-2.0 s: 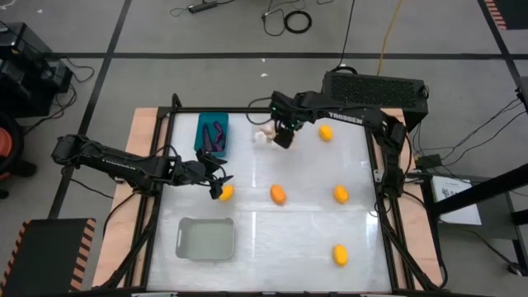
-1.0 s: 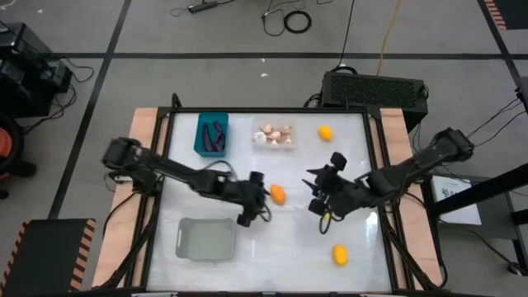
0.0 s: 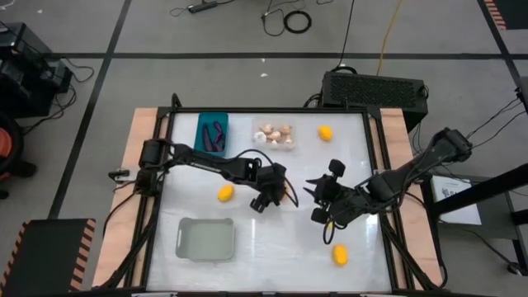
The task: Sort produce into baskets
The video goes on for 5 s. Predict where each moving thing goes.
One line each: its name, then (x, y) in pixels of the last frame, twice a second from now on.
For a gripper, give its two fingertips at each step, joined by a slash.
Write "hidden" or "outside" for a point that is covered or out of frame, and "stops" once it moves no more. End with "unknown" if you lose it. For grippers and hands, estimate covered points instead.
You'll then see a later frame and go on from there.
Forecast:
orange mango: (280, 194) hidden hidden hidden (266, 180) (266, 180) (266, 180) (266, 180) (266, 182) (266, 187) (264, 188)
robot's left gripper: (283, 187)/(275, 200) (283, 187)/(276, 200) (283, 184)/(278, 197) (273, 176)/(271, 190) (264, 159)/(270, 173) (254, 162)/(264, 172) (250, 166)/(263, 172) (260, 166)/(274, 168) (261, 172)/(274, 174) (261, 178)/(274, 181) (258, 184)/(271, 188)
robot's right gripper: (304, 187)/(306, 182) (304, 188)/(306, 182) (304, 188)/(306, 182) (303, 192)/(305, 187) (303, 193)/(305, 187) (303, 194)/(305, 188) (313, 201)/(314, 195) (325, 210)/(326, 205) stops

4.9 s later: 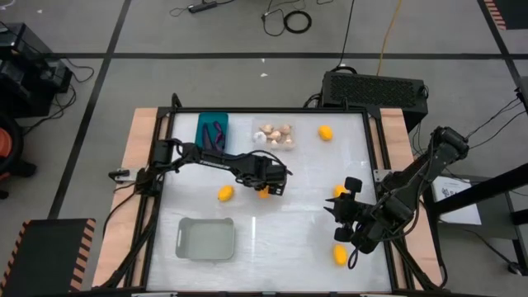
orange mango: (264, 188) (263, 189) (252, 186) (205, 210) hidden hidden hidden hidden (221, 243) stops
robot's left gripper: (258, 183)/(271, 187) (259, 185)/(271, 190) (250, 183)/(259, 190) (208, 200)/(215, 211) (215, 232)/(216, 246) (221, 229)/(222, 243) (221, 229)/(222, 243) (216, 224)/(216, 243) (216, 218)/(218, 237) (221, 201)/(225, 220) (227, 178)/(233, 196)

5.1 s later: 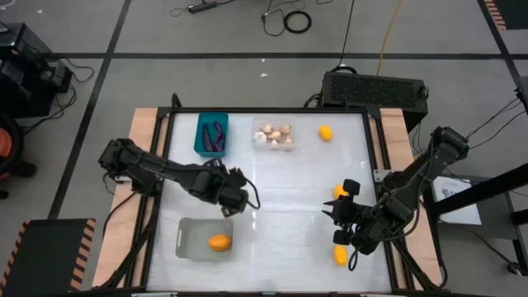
yellow lemon: hidden (225, 193) (224, 194) (221, 194) (219, 194) (217, 193) (215, 190) hidden hidden hidden hidden
robot's left gripper: (228, 175)/(234, 192) (223, 174)/(231, 189) (221, 178)/(230, 191) (221, 183)/(229, 196) (214, 185)/(222, 198) (215, 187)/(221, 198) (219, 187)/(223, 194) (216, 203)/(220, 211) (210, 236)/(212, 245) (213, 226)/(215, 241) (236, 203)/(236, 219)
robot's right gripper: (323, 210)/(324, 204) (323, 210)/(324, 204) (323, 210)/(324, 204) (323, 210)/(324, 204) (323, 210)/(324, 204) (323, 210)/(324, 204) (323, 210)/(324, 204) (323, 210)/(324, 204) (323, 210)/(324, 204) (322, 207)/(323, 201) (323, 186)/(327, 181)

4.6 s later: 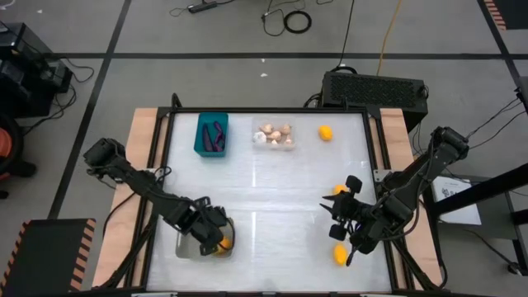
yellow lemon: (341, 194) (341, 194) (341, 194) (343, 195) (343, 197) (325, 197) (284, 206) (243, 232) (215, 239) (218, 230) (219, 232)
robot's left gripper: (216, 221)/(219, 237) (236, 196)/(236, 212) (232, 169)/(234, 185) (225, 162)/(228, 178) (227, 167)/(229, 184) stops
robot's right gripper: (321, 204)/(323, 198) (324, 184)/(329, 179) (329, 184)/(340, 175) (333, 194)/(347, 186) (335, 196)/(349, 188) (333, 200)/(340, 195) (282, 210)/(283, 202) (245, 239)/(244, 227) (216, 245)/(215, 233) (217, 242)/(216, 227) (239, 237)/(240, 221)

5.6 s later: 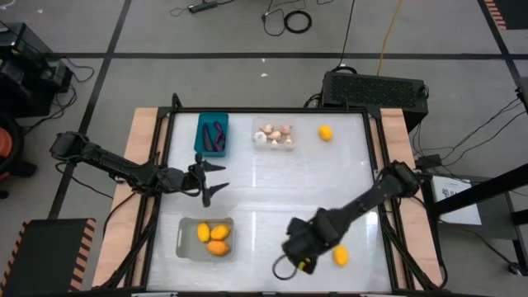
yellow lemon: (204, 232) (204, 232) (204, 232) (204, 232) (204, 232) (204, 232) (204, 232) (204, 232) (201, 232) (192, 230) (192, 230)
yellow lemon: (340, 255) (340, 255) (340, 255) hidden hidden hidden (263, 241) (228, 228) (206, 237) stops
robot's right gripper: (308, 250)/(314, 237) (334, 253)/(344, 242) (336, 257)/(346, 247) (334, 262)/(346, 256) (329, 256)/(340, 250) (319, 262)/(325, 257) (259, 240)/(260, 232) (221, 231)/(221, 222) (202, 242)/(201, 227) (212, 237)/(211, 219) (255, 188)/(254, 172)

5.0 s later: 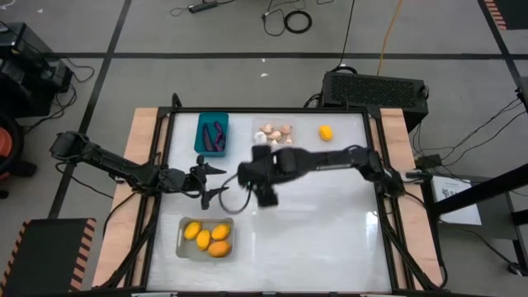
yellow lemon: (325, 133) (325, 133) (325, 133) (325, 133) (325, 133) (325, 133) (315, 133) (287, 157) (255, 205) (227, 249) (213, 259)
robot's right gripper: (255, 188)/(254, 172) (286, 131)/(291, 117) (306, 110)/(317, 100) (326, 131)/(337, 123) (323, 136)/(333, 129) (321, 141)/(331, 134) (320, 140)/(325, 136) (295, 161)/(299, 154) (254, 214)/(253, 205) (232, 259)/(228, 248) (206, 268)/(201, 255)

